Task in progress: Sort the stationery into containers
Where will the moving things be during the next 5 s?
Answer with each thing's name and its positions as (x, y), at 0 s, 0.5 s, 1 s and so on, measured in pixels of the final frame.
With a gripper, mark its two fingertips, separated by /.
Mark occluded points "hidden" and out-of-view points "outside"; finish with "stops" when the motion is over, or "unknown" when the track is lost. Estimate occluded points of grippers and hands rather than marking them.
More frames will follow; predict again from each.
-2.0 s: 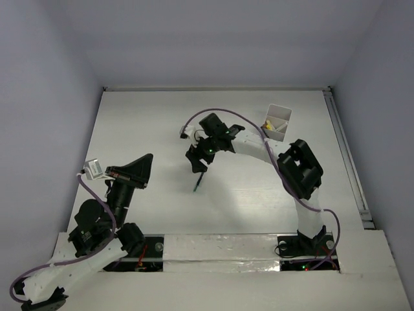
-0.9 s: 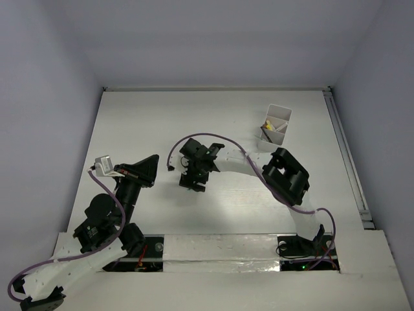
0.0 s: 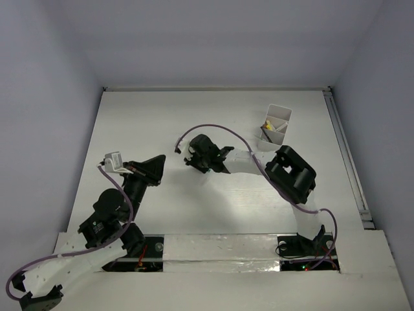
green pen: (200, 164) hidden (221, 159) (233, 180) (226, 173) (223, 171) (221, 169) (218, 169) (211, 166) (194, 160) (188, 159)
robot's left gripper: (162, 155)/(164, 154) (180, 161)/(183, 161) (194, 169)/(196, 169) (201, 180)/(203, 180) (213, 173)/(219, 173) (215, 172)/(219, 172) (218, 174)/(222, 174) (221, 174)/(224, 174) (218, 173)/(219, 173) (194, 165)/(196, 165) (190, 163)/(192, 163)
robot's right gripper: (198, 164)/(198, 164) (209, 152)/(209, 151) (223, 160)/(223, 160) (233, 182)/(234, 181) (226, 171)/(227, 171) (223, 170)/(223, 170) (220, 166)/(221, 166) (217, 167)/(218, 167) (216, 168)/(219, 169) (218, 169)/(218, 169) (208, 187)/(208, 187)

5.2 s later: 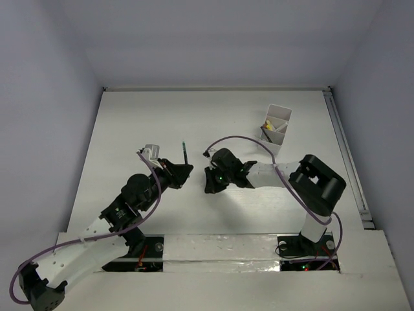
green pen: (186, 159) (185, 158) (185, 159) (182, 155) (179, 152) (179, 152) (179, 152) (182, 155) (193, 166) (204, 172) (207, 169)
clear pen cap: (204, 182) (204, 181) (199, 173) hidden hidden hidden hidden hidden hidden (218, 133) (210, 138)
robot's left gripper: (189, 164)/(192, 165) (188, 164)/(190, 164) (188, 165)/(190, 165) (185, 160)/(187, 160) (184, 159)/(186, 159) (183, 158)/(186, 159) (184, 159)/(186, 159) (184, 159)/(187, 159) (198, 174)/(200, 175) (207, 178)/(209, 179) (209, 174)/(211, 175)
robot's right gripper: (206, 191)/(206, 191) (197, 181)/(197, 181) (193, 168)/(193, 168) (194, 172)/(203, 167) (196, 178)/(203, 173) (199, 177)/(204, 173) (202, 176)/(206, 172) (210, 173)/(211, 173) (222, 142)/(223, 142) (217, 125)/(218, 125) (209, 133)/(210, 133)

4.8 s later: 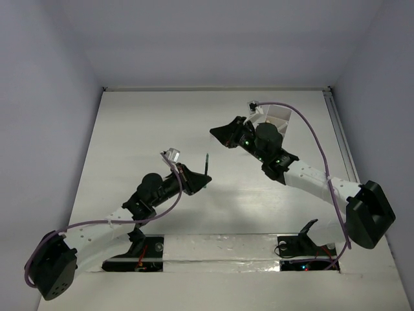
clear pen cap: (211, 137) (208, 141) (208, 141) (207, 141) (208, 142) (208, 142) (207, 142) (206, 144) stops
robot's right gripper: (212, 129)/(212, 129) (208, 134)/(209, 134) (207, 135)/(207, 135) (206, 135)/(207, 135) (207, 135)/(207, 135) (206, 135)/(207, 135) (206, 136)/(207, 136) (204, 138)/(205, 138) stops

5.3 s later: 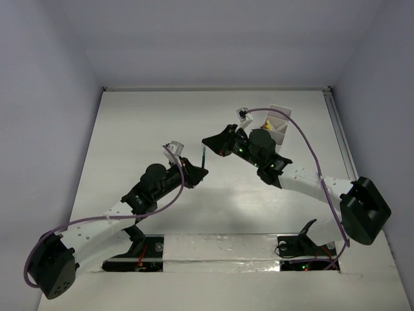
green pen: (203, 164) (202, 164) (202, 164) (202, 164) (202, 159) (202, 157) (204, 157) (204, 158) (227, 142) (242, 140) (255, 141)
clear pen cap: (204, 145) (203, 145) (203, 145) (203, 145) (202, 140) (203, 138) (205, 139) (206, 139) (231, 125) hidden hidden
robot's right gripper: (203, 142)/(204, 142) (202, 143)/(203, 143) (202, 144)/(202, 144) (202, 143)/(203, 143) (196, 156)/(201, 154) (196, 156)/(203, 154) (199, 150)/(206, 148) (203, 145)/(204, 145) (219, 133)/(220, 133) (276, 119)/(277, 120) (289, 122)/(290, 122)

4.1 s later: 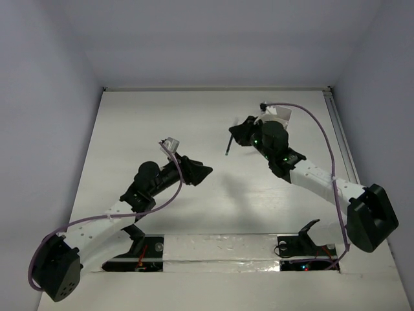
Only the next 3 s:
green pen: (231, 139) (245, 140) (258, 141) (269, 141) (267, 140) stops
clear pen cap: (235, 122) hidden hidden hidden hidden (261, 132) (261, 132)
robot's left gripper: (202, 162)/(211, 167) (199, 165)/(208, 171) (199, 166)/(208, 171) (200, 166)/(209, 172) (200, 166)/(209, 171) (196, 162)/(205, 167) (190, 152)/(201, 157)
robot's right gripper: (231, 128)/(232, 128) (283, 118)/(285, 119) (289, 122)/(290, 122) (286, 120)/(287, 120) (278, 119)/(287, 121) (279, 116)/(290, 120) (269, 137)/(271, 136)

